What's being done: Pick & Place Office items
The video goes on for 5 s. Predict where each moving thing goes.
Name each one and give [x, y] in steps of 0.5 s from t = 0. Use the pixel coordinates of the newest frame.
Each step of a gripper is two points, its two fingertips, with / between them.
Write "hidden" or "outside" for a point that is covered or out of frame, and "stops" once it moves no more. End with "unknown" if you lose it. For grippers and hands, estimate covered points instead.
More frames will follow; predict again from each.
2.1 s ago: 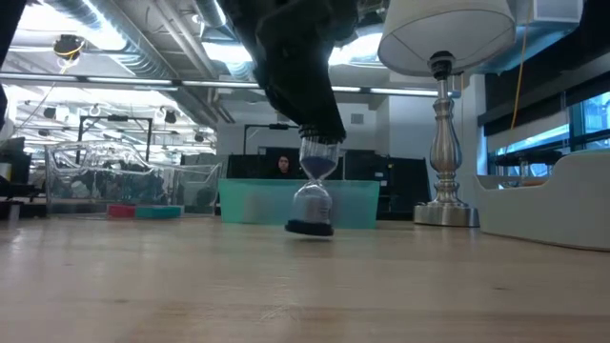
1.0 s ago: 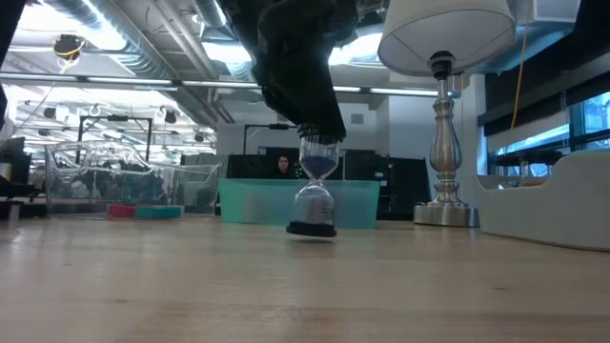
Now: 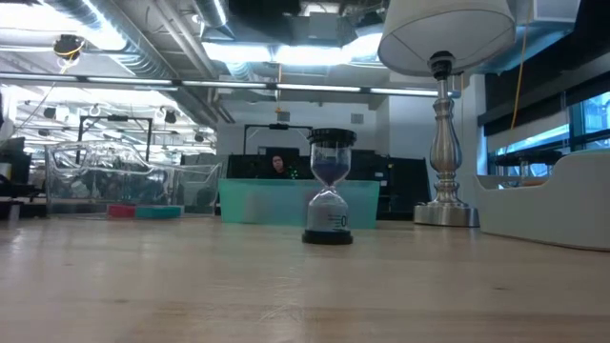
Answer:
hourglass with purple sand: [330, 187] [330, 187] [330, 187] [330, 187] [330, 187] [330, 187] [330, 187] [329, 183] [354, 156] [501, 88] [574, 119]
robot's left gripper: [298, 44]/[302, 16] [182, 56]/[185, 57] [164, 112]/[165, 122] [166, 113]/[156, 129] [162, 117]/[151, 131] [162, 117]/[151, 131] [162, 117]/[151, 131] [162, 116]/[151, 131] [162, 116]/[151, 131] [152, 118]/[139, 131] [152, 118]/[138, 130]
robot's right gripper: outside/[579, 46] outside/[585, 44] outside/[507, 32] [399, 2]/[416, 41] [320, 29]/[321, 62] [304, 78]/[311, 107] [304, 143]/[313, 162] [308, 154]/[318, 169] [311, 123]/[321, 140] [463, 66]/[468, 79] [553, 97]/[567, 107]

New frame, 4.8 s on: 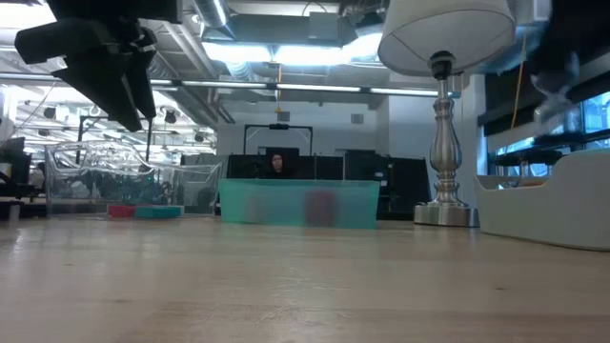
hourglass with purple sand: [555, 97] [603, 151] hidden hidden hidden hidden hidden hidden hidden hidden hidden
robot's left gripper: [152, 118]/[138, 130] [153, 117]/[139, 130] [154, 116]/[141, 129] [155, 116]/[142, 129] [152, 122]/[135, 131] [197, 108]/[194, 105] [211, 65]/[204, 43] outside outside [14, 81]/outside [73, 54]/[20, 61]
robot's right gripper: [528, 70]/[538, 81] [580, 128]/[597, 139] outside outside outside outside outside outside outside/[510, 8] outside/[511, 12] outside/[509, 11]

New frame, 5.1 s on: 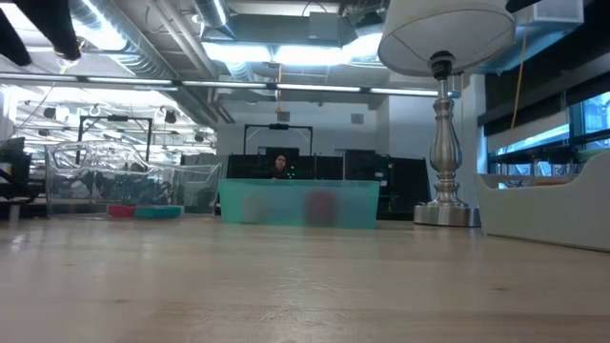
robot's left gripper: [74, 58]/[27, 64] [62, 70]/[10, 46] [54, 51]/[3, 3] [44, 51]/outside [31, 54]/outside outside outside outside outside outside [218, 126]/[213, 104]
robot's right gripper: outside/[509, 10] outside outside/[526, 19] outside/[580, 16] outside stops

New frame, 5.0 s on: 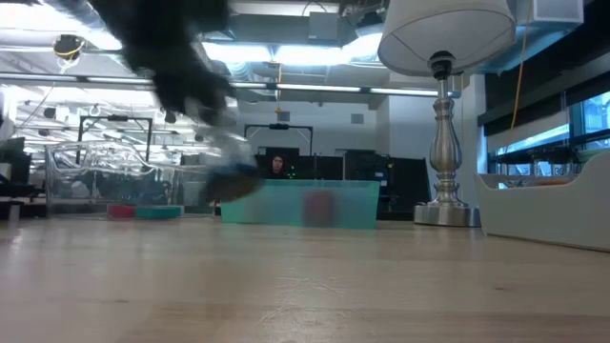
hourglass with light blue sand: [219, 138] [319, 176] [326, 183] stops
robot's left gripper: [218, 126]/[213, 104] [321, 159]/[328, 155] [326, 162]/[333, 160] [325, 151]/[333, 146] [279, 82]/[283, 69] [187, 121]/[185, 119] [168, 151]/[168, 160] [169, 152]/[158, 165] stops
robot's right gripper: outside outside outside outside outside/[588, 7] outside outside [356, 29]/[374, 60] [320, 51]/[329, 80] [302, 108]/[317, 132] [300, 112]/[318, 133]

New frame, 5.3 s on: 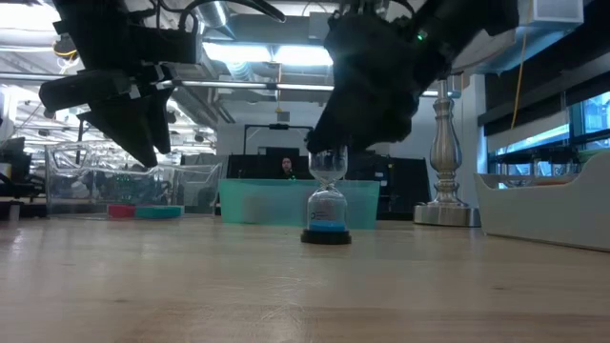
hourglass with light blue sand: [327, 187] [328, 182] [350, 116] [507, 86] [555, 113] [596, 144] hidden hidden hidden hidden hidden
robot's left gripper: [167, 153]/[155, 166] [167, 153]/[154, 166] [167, 153]/[155, 166] [165, 155]/[152, 168] [167, 155]/[155, 167] [168, 155]/[156, 167] [169, 155]/[157, 167] [180, 153]/[171, 163] [191, 150]/[184, 158] [71, 110]/[3, 64] outside
robot's right gripper: [310, 145]/[330, 161] [309, 144]/[323, 158] [330, 77]/[341, 99] [478, 37]/[487, 62] [563, 59]/[577, 75] [582, 106]/[599, 110] [583, 138]/[608, 138] [584, 149]/outside [581, 110]/outside [549, 42]/[575, 61] [541, 42]/[562, 58]

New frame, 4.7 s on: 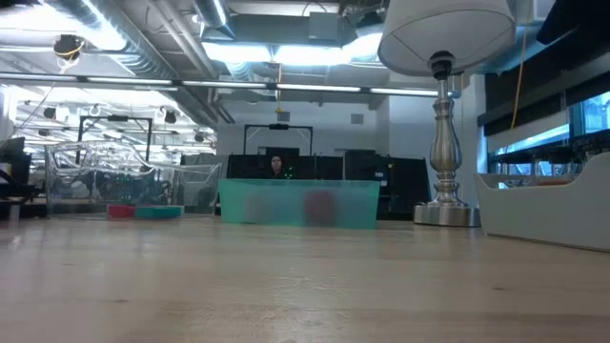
robot's right gripper: [539, 41]/[564, 58] [542, 42]/[565, 59] [536, 37]/[557, 56] [538, 31]/[561, 59] [536, 28]/[559, 58] [536, 28]/[559, 58] [534, 27]/[556, 58] [533, 26]/[555, 57] [533, 25]/[555, 57] [548, 33]/[570, 64] [539, 17]/[560, 54]

